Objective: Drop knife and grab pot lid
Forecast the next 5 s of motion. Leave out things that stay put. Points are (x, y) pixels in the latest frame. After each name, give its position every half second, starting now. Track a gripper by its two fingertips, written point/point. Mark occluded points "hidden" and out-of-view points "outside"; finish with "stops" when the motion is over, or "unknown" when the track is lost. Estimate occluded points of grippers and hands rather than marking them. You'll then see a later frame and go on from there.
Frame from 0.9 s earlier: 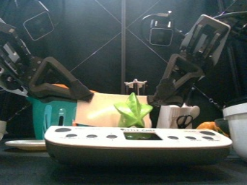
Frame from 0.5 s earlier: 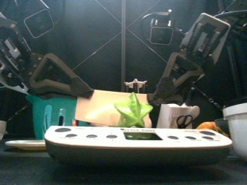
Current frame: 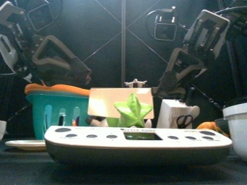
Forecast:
toy cleaver knife with dark handle: (132, 102) (156, 93) (199, 121) (206, 135) hidden hidden hidden hidden hidden hidden hidden
white pot: (239, 132) (239, 132) (239, 132) (239, 132) (239, 132) (239, 132) (239, 132) (240, 132) (239, 132) (234, 133) (230, 133)
black pot lid with gray knob: (240, 101) (240, 101) (240, 101) (240, 101) (240, 101) (240, 101) (240, 101) (240, 101) (240, 99) (235, 98) (231, 98)
left gripper: (91, 71)/(90, 81) (85, 51)/(85, 64) (80, 55)/(79, 67) (80, 58)/(79, 69) (80, 59)/(79, 69) (79, 61)/(79, 71) (79, 62)/(79, 72) (79, 62)/(79, 73) (79, 63)/(79, 74) (79, 64)/(79, 75) (78, 67)/(78, 77)
right gripper: (159, 93)/(155, 93) (179, 83)/(175, 85) (216, 111)/(213, 112) (225, 124)/(222, 124) (228, 120)/(220, 116) (239, 98)/(229, 92) outside outside outside outside (246, 90)/(242, 88)

